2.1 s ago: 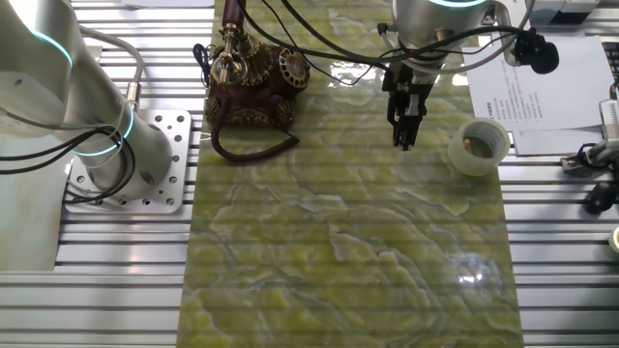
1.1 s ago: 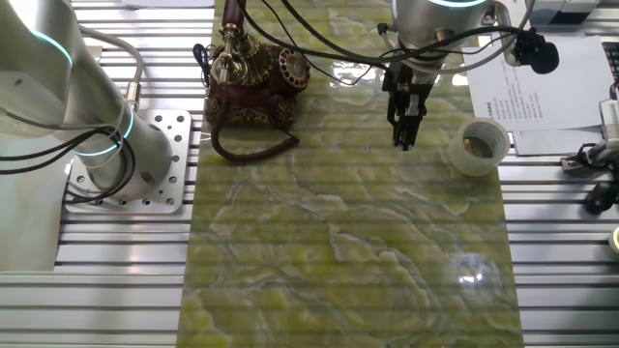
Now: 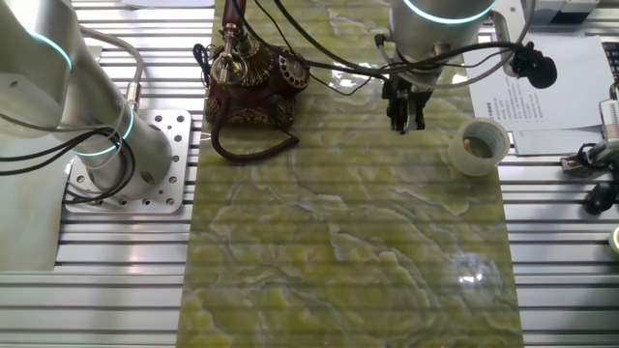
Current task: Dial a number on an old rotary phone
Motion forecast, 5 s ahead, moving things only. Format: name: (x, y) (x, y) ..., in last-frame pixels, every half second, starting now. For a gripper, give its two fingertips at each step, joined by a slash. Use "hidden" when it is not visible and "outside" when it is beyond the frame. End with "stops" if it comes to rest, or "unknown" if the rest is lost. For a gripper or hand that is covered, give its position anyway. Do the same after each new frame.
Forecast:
gripper: (394, 112)/(396, 130) (399, 123)/(399, 123) (412, 130)/(412, 130) (431, 137)/(431, 137) (443, 143)/(443, 143) (450, 145)/(451, 146) (462, 140)/(465, 150) (465, 142)/(467, 152) (466, 138)/(468, 147) stops

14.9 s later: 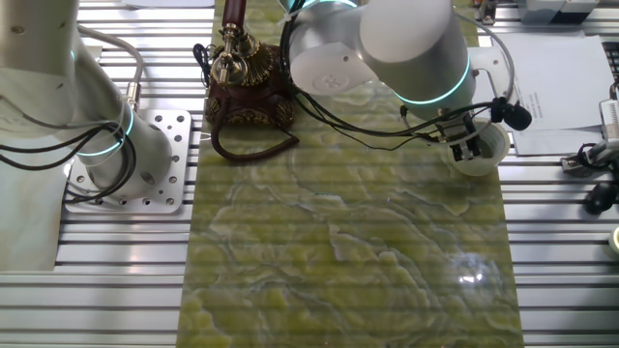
gripper: (466, 140)/(469, 149) (466, 141)/(469, 150) (465, 141)/(469, 150) (464, 136)/(467, 145) (464, 137)/(467, 146) (467, 144)/(468, 147) (476, 143)/(477, 147) (483, 129)/(484, 132) (484, 127)/(485, 130) (488, 118)/(489, 121) (488, 107)/(490, 110)

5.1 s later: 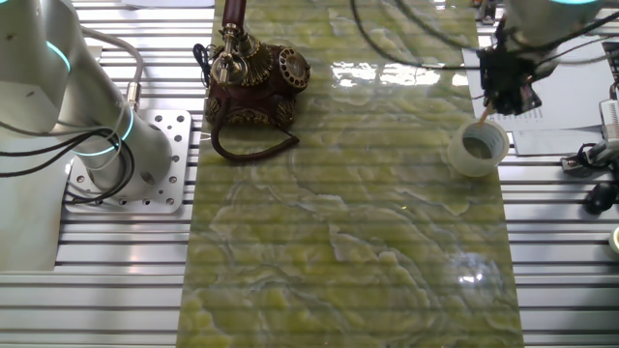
thin wooden stick: (486, 112) (464, 103) (437, 94) (417, 86) (398, 78) (398, 78) (398, 79) (380, 70) (362, 62) (352, 59) (340, 50)
gripper: (487, 103)/(489, 107) (463, 96)/(465, 99) (441, 85)/(443, 88) (416, 77)/(418, 81) (404, 74)/(406, 77) (404, 74)/(405, 77) (402, 73)/(403, 76) (376, 55)/(377, 58) (359, 53)/(360, 57) (360, 54)/(360, 57) (353, 46)/(354, 50)

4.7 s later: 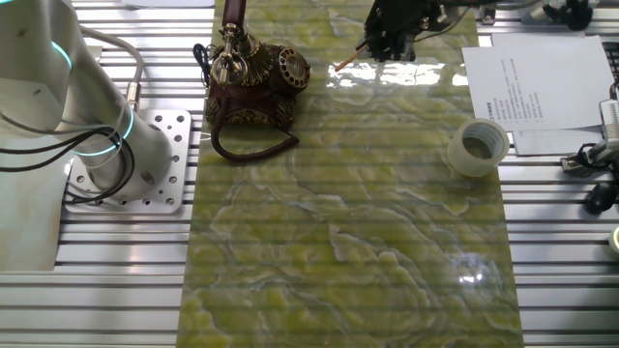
thin wooden stick: (351, 58) (333, 44) (331, 43) (330, 42) (329, 42) (311, 42) (300, 42) (299, 44) stops
gripper: (360, 53)/(360, 56) (341, 42)/(342, 45) (333, 34)/(333, 38) (335, 38)/(335, 41) (331, 36)/(332, 39) (315, 36)/(315, 39) (310, 35)/(311, 38) (308, 36)/(309, 40) (305, 37)/(306, 40) stops

